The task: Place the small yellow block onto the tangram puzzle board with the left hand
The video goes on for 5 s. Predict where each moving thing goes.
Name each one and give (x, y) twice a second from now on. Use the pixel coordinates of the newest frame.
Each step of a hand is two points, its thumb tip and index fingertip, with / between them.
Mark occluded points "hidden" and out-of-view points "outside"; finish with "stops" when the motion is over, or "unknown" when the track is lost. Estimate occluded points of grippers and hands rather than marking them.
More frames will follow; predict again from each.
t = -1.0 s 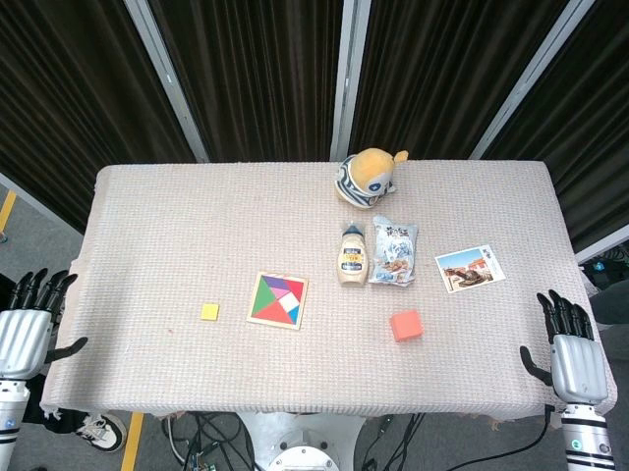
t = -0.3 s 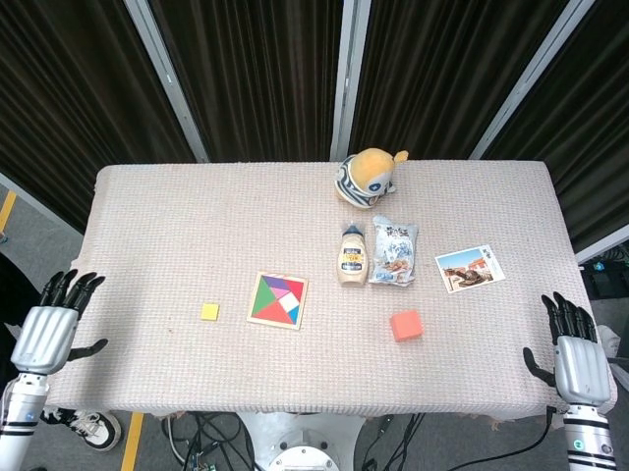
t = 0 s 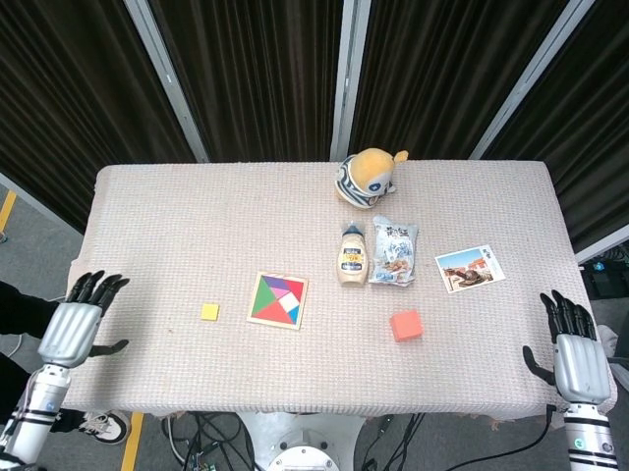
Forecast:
small yellow block: (209, 311) (209, 311) (209, 311) (209, 311) (209, 311) (209, 311) (209, 311) (209, 311) (213, 310) (236, 308) (268, 305)
left robot hand: (128, 341)/(129, 280) (167, 336)/(174, 280) (191, 332)/(199, 284) (199, 331)/(207, 288) (203, 328)/(209, 293) (205, 325)/(210, 297) (207, 322)/(211, 298) (208, 321)/(213, 300) (212, 320)/(216, 301) (235, 318)/(239, 299) (265, 315)/(272, 295)

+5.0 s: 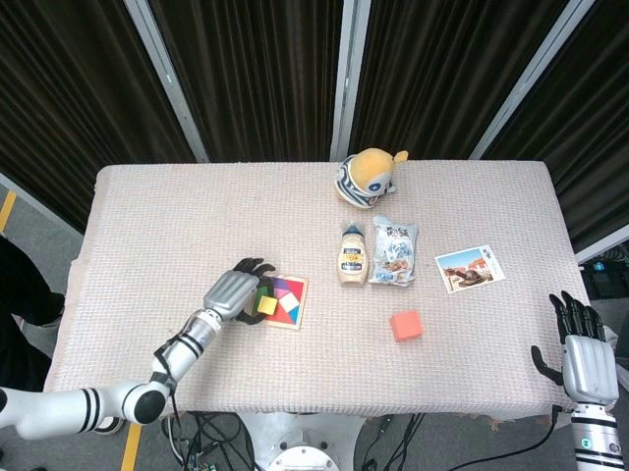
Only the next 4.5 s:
small yellow block: (267, 305) (284, 302) (287, 302) (285, 301) (286, 299) (287, 298) (285, 298) (286, 301) stops
left robot hand: (264, 315)/(270, 295) (280, 312)/(291, 293) (281, 310)/(295, 292) (279, 309)/(293, 292) (279, 306)/(296, 290) (280, 305)/(298, 287) (277, 304)/(297, 287) (278, 307)/(299, 289) (280, 309)/(302, 290) (280, 308)/(311, 287)

